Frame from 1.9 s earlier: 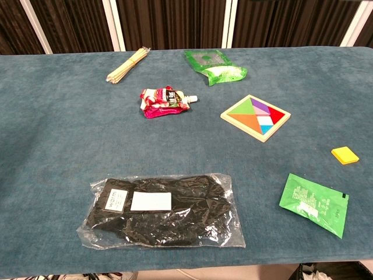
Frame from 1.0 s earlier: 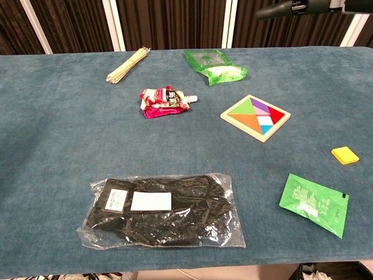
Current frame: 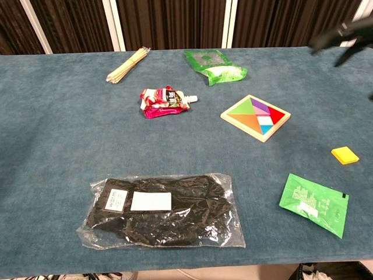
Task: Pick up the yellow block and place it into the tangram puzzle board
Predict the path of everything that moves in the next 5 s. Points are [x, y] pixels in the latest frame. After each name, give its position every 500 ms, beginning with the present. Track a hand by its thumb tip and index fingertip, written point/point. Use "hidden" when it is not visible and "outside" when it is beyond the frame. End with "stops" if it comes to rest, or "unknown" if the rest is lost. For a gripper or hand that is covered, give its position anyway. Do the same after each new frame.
yellow square block: [345, 155] [345, 155] [345, 155] [345, 155] [345, 155] [345, 155] [343, 152] [335, 135] [316, 120] [283, 116] [264, 114]
right robot hand: [369, 97]/[335, 65] [372, 140]/[354, 111] [372, 157]/[354, 132] [365, 162]/[341, 138] [357, 165]/[339, 147] [352, 162]/[338, 148] [349, 160]/[336, 145] [340, 141]/[328, 128] [321, 125]/[311, 113] [285, 120]/[280, 109] [264, 119]/[263, 107]

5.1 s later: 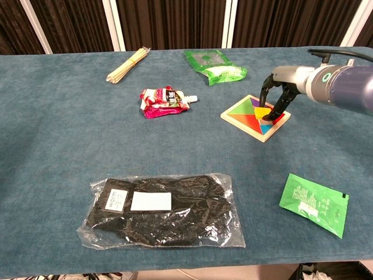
right robot hand: [263, 118]/[262, 107] [262, 118]/[261, 106] [263, 120]/[261, 109] [265, 121]/[262, 110] [267, 122]/[264, 111] [266, 123]/[264, 111] [266, 122]/[264, 111] [266, 123]/[264, 112] [266, 122]/[264, 112] [267, 122]/[264, 112] [281, 109]/[274, 95]

